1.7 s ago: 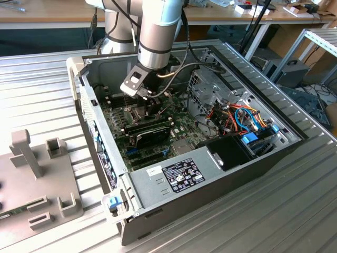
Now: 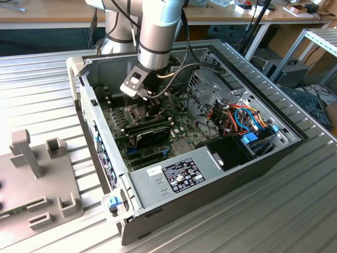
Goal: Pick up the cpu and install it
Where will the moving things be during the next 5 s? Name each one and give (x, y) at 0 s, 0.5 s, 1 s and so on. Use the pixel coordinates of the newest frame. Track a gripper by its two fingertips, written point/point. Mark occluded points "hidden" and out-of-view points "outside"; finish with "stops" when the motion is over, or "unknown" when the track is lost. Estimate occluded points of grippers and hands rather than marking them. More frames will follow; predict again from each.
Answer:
gripper: (148, 117)/(142, 106) (148, 117)/(142, 106) (148, 117)/(142, 105) (149, 114)/(142, 102) (149, 112)/(142, 100) (149, 112)/(142, 100) (149, 112)/(142, 100) (149, 112)/(143, 101) (147, 109)/(144, 105) stops

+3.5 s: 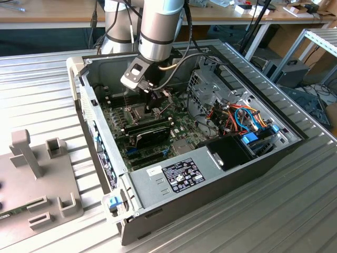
gripper: (149, 112)/(143, 101) (147, 109)/(144, 105) (146, 107)/(145, 107) (146, 107)/(146, 107) (145, 108)/(145, 108) stops

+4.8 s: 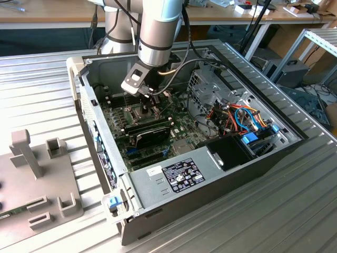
gripper: (145, 111)/(145, 111) (145, 111)/(145, 111) (145, 110)/(145, 110) (146, 107)/(146, 106) (147, 102)/(147, 102) (147, 100)/(147, 100) stops

